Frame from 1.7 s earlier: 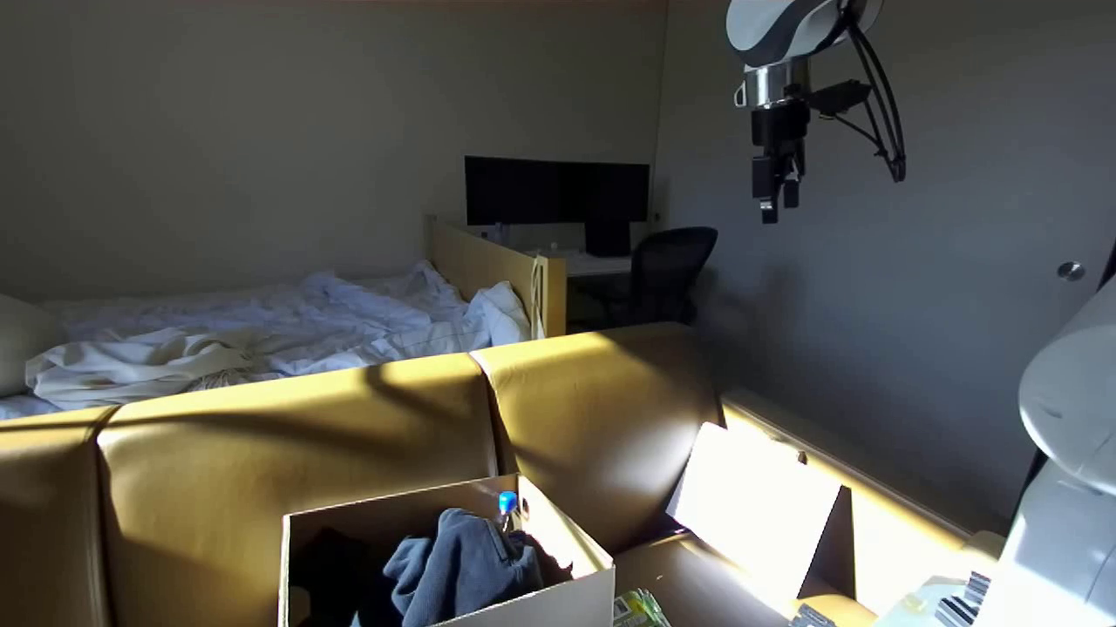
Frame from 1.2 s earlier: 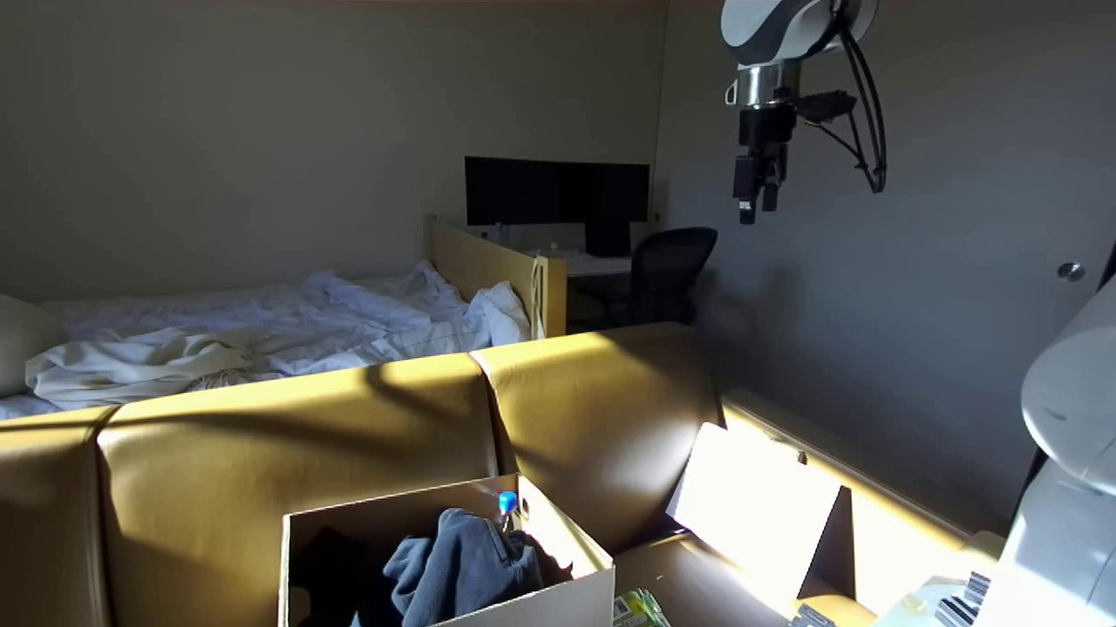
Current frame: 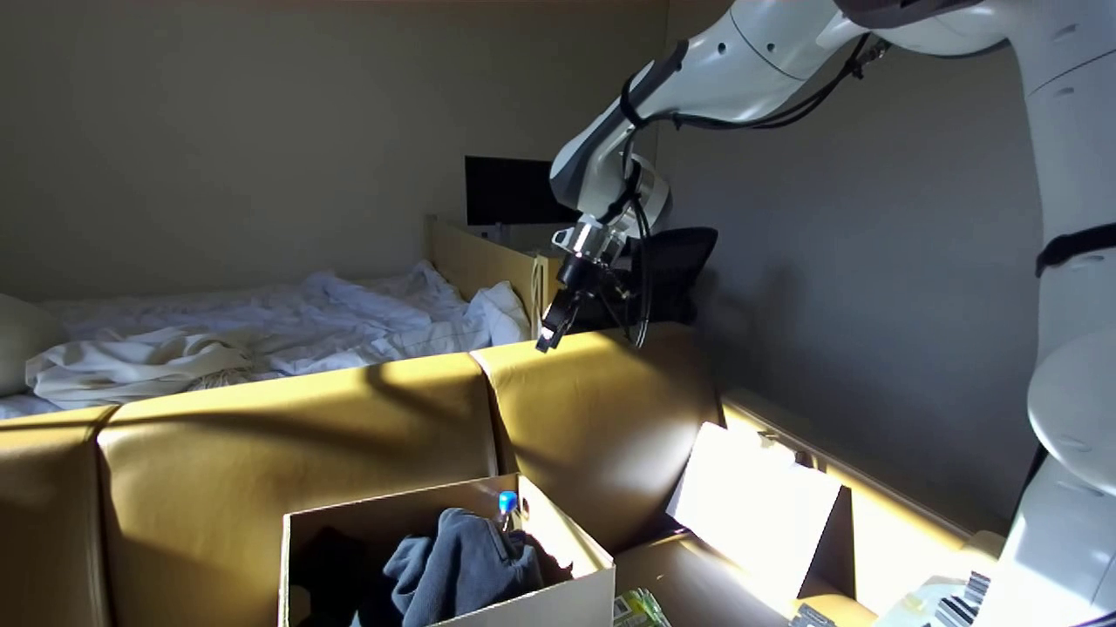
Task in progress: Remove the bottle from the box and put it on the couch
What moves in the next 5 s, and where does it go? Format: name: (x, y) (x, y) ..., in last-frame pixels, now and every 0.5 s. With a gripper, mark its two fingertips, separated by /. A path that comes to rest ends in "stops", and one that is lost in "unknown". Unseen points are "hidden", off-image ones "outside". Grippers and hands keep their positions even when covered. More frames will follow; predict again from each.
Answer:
gripper: (551, 348)/(541, 351) (524, 395)/(515, 391) (525, 395)/(517, 392) (524, 450)/(509, 457) (513, 492)/(500, 508) (527, 512)/(520, 537) (513, 488)/(508, 517) (491, 506)/(485, 537) (508, 491)/(506, 523) (506, 508)/(503, 533) (512, 508)/(510, 519)

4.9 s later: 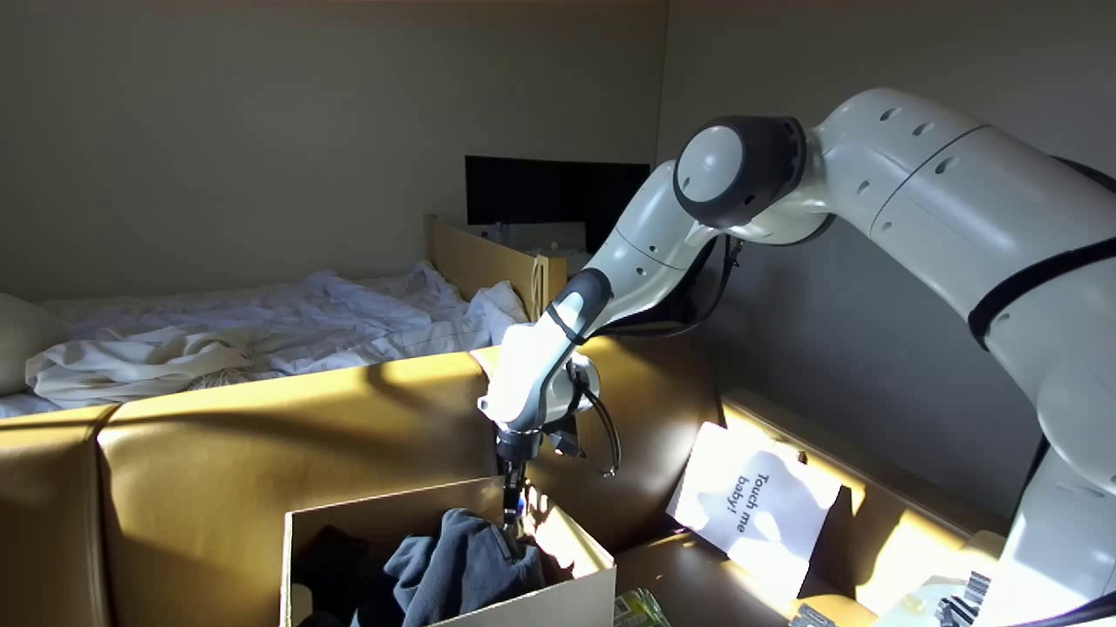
clear water bottle with blue cap: (513, 549) (511, 537) (510, 491) (548, 425) (610, 424) (667, 476) (692, 518) (701, 531) stops
gripper: (511, 510)/(509, 522) (513, 499)/(510, 508) (508, 453)/(507, 457) (544, 382)/(543, 384) (604, 375)/(603, 377) (665, 436)/(668, 441) (689, 489)/(693, 498) (693, 496)/(697, 506) (687, 492)/(693, 509) (682, 467)/(691, 493) (661, 400)/(667, 421)

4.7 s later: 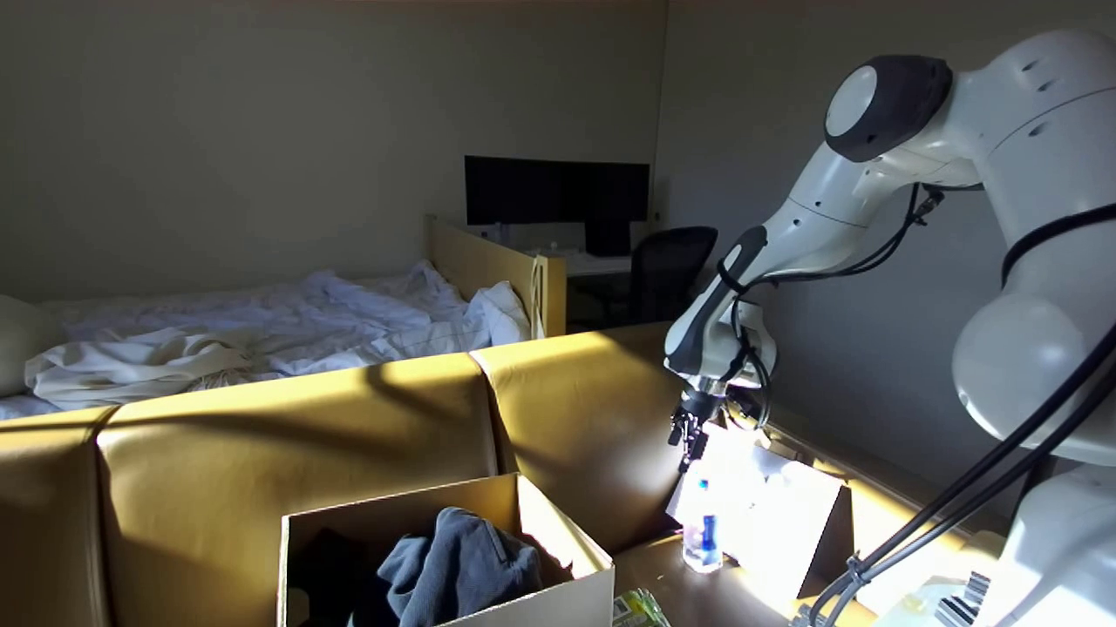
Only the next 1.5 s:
gripper: (673, 446)/(682, 471) (664, 388)/(666, 403) (663, 377)/(651, 375) (658, 399)/(633, 388)

